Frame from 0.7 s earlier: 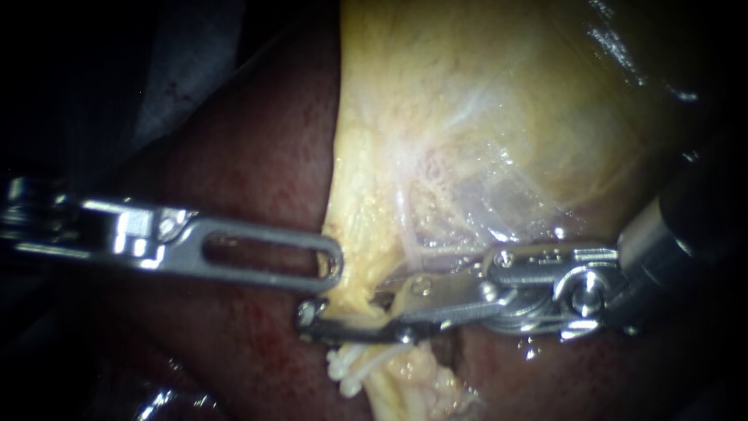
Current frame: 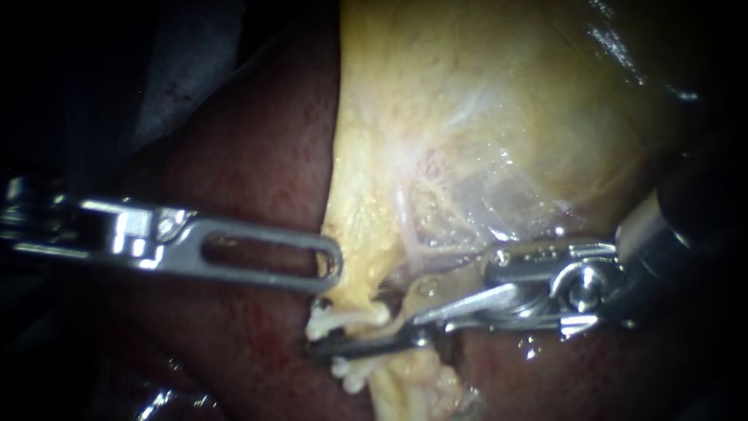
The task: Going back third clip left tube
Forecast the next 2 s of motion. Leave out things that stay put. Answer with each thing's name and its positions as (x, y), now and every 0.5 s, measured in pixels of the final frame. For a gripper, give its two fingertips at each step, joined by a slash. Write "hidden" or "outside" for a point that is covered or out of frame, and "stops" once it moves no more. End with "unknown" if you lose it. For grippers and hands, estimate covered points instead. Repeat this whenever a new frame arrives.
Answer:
right gripper: (318, 305)/(309, 350) (380, 269)/(376, 325) (441, 233)/(444, 300) (502, 197)/(509, 273) (559, 166)/(567, 239)

